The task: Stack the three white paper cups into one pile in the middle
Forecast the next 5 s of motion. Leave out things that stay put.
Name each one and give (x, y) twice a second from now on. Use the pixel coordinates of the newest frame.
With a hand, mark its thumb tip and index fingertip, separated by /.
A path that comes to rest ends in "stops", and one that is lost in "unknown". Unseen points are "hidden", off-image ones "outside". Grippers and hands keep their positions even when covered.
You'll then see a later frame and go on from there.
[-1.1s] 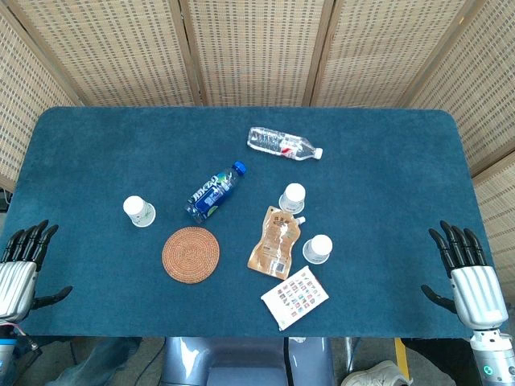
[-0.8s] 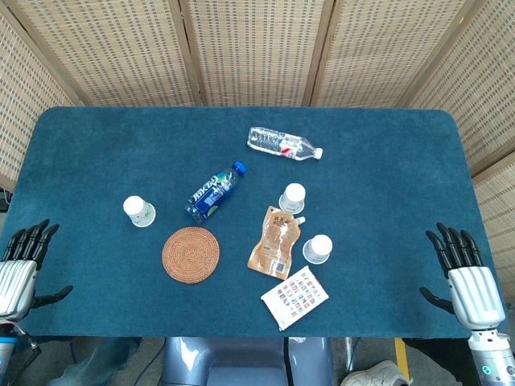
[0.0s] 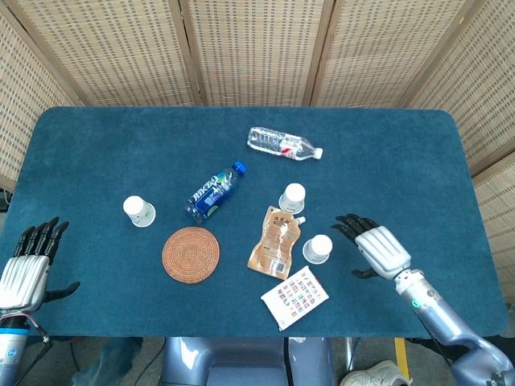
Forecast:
white paper cup: (317, 249) (317, 249) (315, 246) (308, 229) (293, 192) (291, 187) (294, 191) (293, 196) stops
left robot hand: (80, 283)/(68, 223) (82, 281)/(72, 221) (82, 280)/(71, 219) (81, 278)/(71, 218) (81, 276)/(70, 216) (81, 275)/(70, 216) (81, 275)/(70, 216) (84, 265)/(75, 206) (94, 241)/(90, 183) (121, 223)/(131, 180) (131, 223)/(142, 191)
right robot hand: (352, 272)/(332, 226) (331, 262)/(313, 227) (322, 255)/(310, 230) (314, 239)/(303, 213) (299, 203)/(289, 176) (295, 195)/(285, 170) (302, 202)/(288, 165) (325, 215)/(305, 163) (366, 228)/(349, 176) (394, 266)/(385, 212) (394, 271)/(387, 218)

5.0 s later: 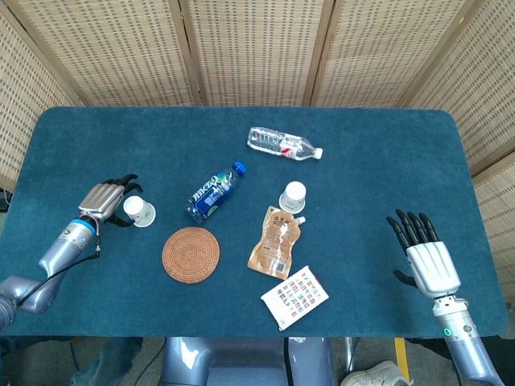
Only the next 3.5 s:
white paper cup: (139, 211) (140, 208) (181, 184) (241, 177) (292, 185) (298, 188) (294, 195) (294, 195)
left robot hand: (131, 223)/(142, 191) (134, 218)/(141, 195) (173, 195)/(181, 170) (232, 188)/(245, 162) (283, 194)/(300, 171) (293, 197)/(308, 172) (295, 202)/(323, 153) (259, 189)/(280, 134)
right robot hand: (394, 271)/(387, 218) (395, 269)/(390, 216) (398, 267)/(395, 213) (404, 263)/(404, 208) (410, 259)/(414, 204) (415, 256)/(419, 201) (416, 256)/(422, 200) (413, 258)/(418, 202)

